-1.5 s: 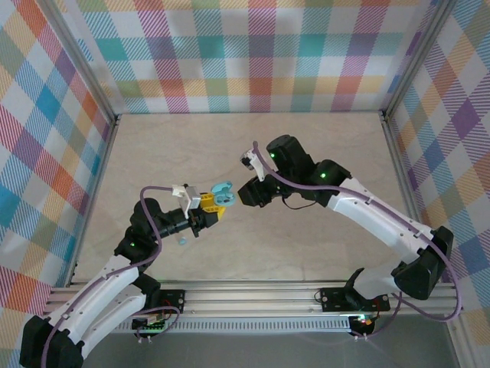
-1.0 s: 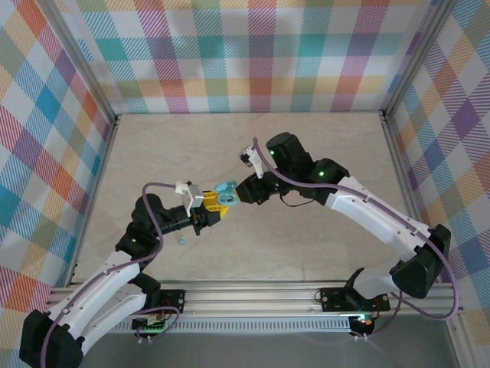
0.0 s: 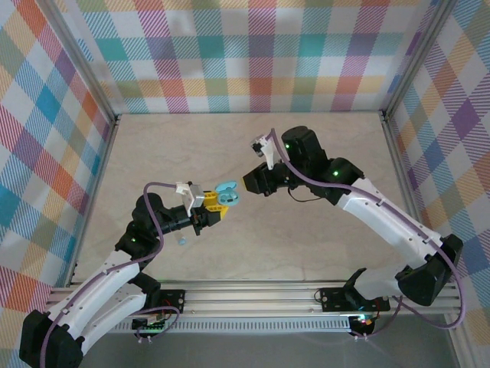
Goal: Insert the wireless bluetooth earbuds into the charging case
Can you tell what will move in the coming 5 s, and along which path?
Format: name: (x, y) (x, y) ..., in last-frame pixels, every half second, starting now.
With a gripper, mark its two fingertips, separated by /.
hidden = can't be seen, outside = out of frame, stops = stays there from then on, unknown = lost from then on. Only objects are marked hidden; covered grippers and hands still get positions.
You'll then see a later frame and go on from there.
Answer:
light blue charging case: (227, 193) (227, 194) (227, 195) (228, 195) (229, 196) (228, 195) (229, 194) (230, 195) (225, 194) (211, 191) (198, 187)
light blue earbud: (233, 197) hidden hidden (233, 199) (235, 201) (234, 200) (236, 198) (237, 198) (231, 197) (218, 193) (204, 189)
robot's left gripper: (224, 199)/(227, 206) (223, 198)/(226, 205) (224, 199)/(227, 206) (224, 198)/(227, 205) (225, 201)/(228, 208) (225, 201)/(228, 208) (224, 198)/(227, 206) (226, 198)/(229, 205) (226, 198)/(229, 205) (222, 194)/(226, 201) (201, 192)/(207, 197)
robot's right gripper: (241, 181)/(244, 179) (231, 195)/(233, 193) (231, 197)/(235, 192) (234, 197)/(237, 193) (237, 200)/(238, 197) (239, 195)/(245, 185) (251, 180)/(257, 174) (235, 193)/(240, 189) (235, 194)/(241, 189) (241, 184)/(249, 178) (248, 194)/(256, 194)

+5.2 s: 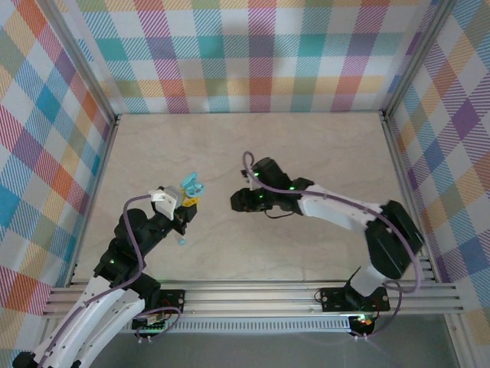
light blue charging case: (192, 186) (175, 188) (164, 190) (160, 195) (161, 196) (162, 196) (169, 194) (182, 190) (194, 190) (205, 193) (207, 193)
light blue earbud: (182, 241) (182, 241) hidden hidden hidden hidden hidden hidden hidden (264, 218) (264, 218)
light blue earbud: (199, 188) (182, 190) (172, 191) hidden hidden hidden (180, 198) (189, 196) (201, 196) (211, 199) (213, 199)
robot's left gripper: (190, 193)/(197, 197) (171, 196)/(178, 199) (164, 199)/(172, 201) (159, 204)/(167, 206) (159, 206)/(166, 208) (159, 206)/(166, 208) (165, 202)/(171, 204) (181, 199)/(187, 201) (191, 199)/(197, 202) (201, 200)/(206, 204) (204, 201)/(209, 204)
robot's right gripper: (232, 205)/(239, 204) (185, 229)/(191, 227) (178, 238)/(183, 232) (178, 244)/(181, 234) (181, 248)/(184, 237) (182, 243)/(185, 236) (218, 225)/(222, 222) (261, 217)/(270, 218) (261, 212)/(273, 213) (257, 210)/(266, 206) (256, 217)/(264, 212)

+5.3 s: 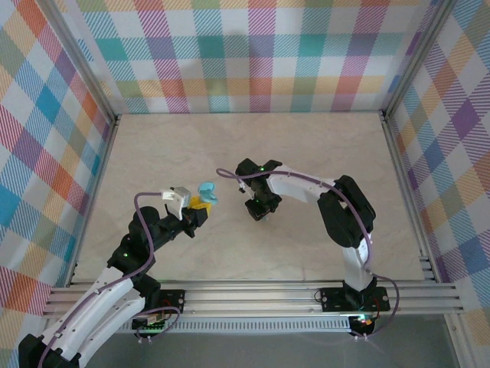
light blue charging case: (207, 193) (207, 193) (207, 193) (216, 198) (228, 200) (236, 196) (233, 189) (229, 184) stops
light blue earbud: (264, 218) hidden hidden hidden hidden hidden (244, 191) (227, 189) (224, 188) (222, 189) (220, 189)
light blue earbud: (214, 199) (214, 199) (214, 199) (221, 204) (232, 206) (241, 202) (238, 195) (234, 192) (232, 192) (230, 192) hidden
robot's left gripper: (204, 200)/(208, 204) (203, 200)/(208, 204) (203, 200)/(208, 204) (207, 203)/(212, 207) (224, 206)/(227, 211) (232, 200)/(235, 206) (227, 192)/(231, 198) (224, 190)/(228, 196) stops
robot's right gripper: (258, 216)/(265, 211) (260, 218)/(265, 214) (261, 220)/(265, 216) (266, 214)/(269, 212) (268, 189)/(271, 189) (259, 187)/(261, 187) (241, 188)/(243, 188) (229, 184)/(230, 184) (225, 183)/(227, 183) (221, 184)/(224, 184) (221, 184)/(226, 185)

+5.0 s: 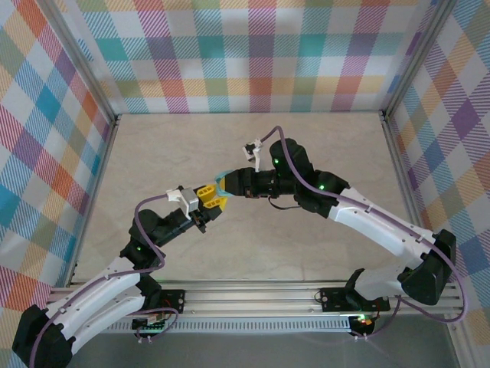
light blue charging case: (225, 184) (224, 186) (226, 186) (227, 189) (228, 184) (228, 178) (230, 174) (231, 173) (234, 178) (242, 193) (249, 207)
robot's left gripper: (221, 190)/(225, 196) (219, 190)/(224, 196) (220, 192)/(224, 198) (221, 191)/(225, 197) (220, 188)/(224, 193) (222, 179)/(226, 184) (225, 174)/(229, 180) (227, 173)/(231, 179) (224, 174)/(234, 185) (207, 180)/(229, 197) (201, 187)/(225, 202)
robot's right gripper: (221, 184)/(226, 185) (223, 175)/(231, 174) (226, 163)/(235, 162) (230, 180)/(238, 178) (242, 179)/(252, 180) (234, 170)/(242, 176) (230, 166)/(234, 175) (231, 165)/(232, 171) (236, 165)/(237, 171) (254, 175)/(258, 179) (250, 205)/(255, 209)

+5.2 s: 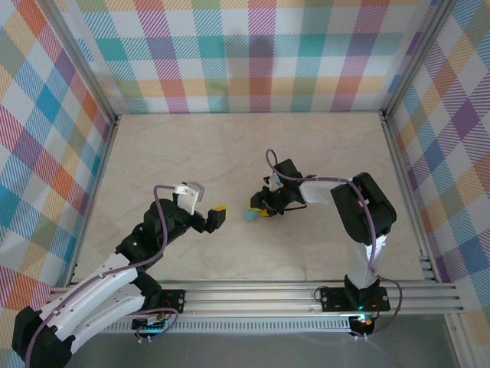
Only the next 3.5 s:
robot's left gripper: (200, 191)/(224, 205) (201, 192)/(225, 206) (193, 189)/(219, 200) (168, 183)/(196, 186) (160, 183)/(187, 185) stops
robot's right gripper: (250, 208)/(255, 211) (251, 206)/(260, 211) (264, 191)/(279, 193) (321, 175)/(350, 177) (327, 179)/(354, 180) (327, 181)/(353, 183) (328, 175)/(354, 177) (328, 175)/(354, 177)

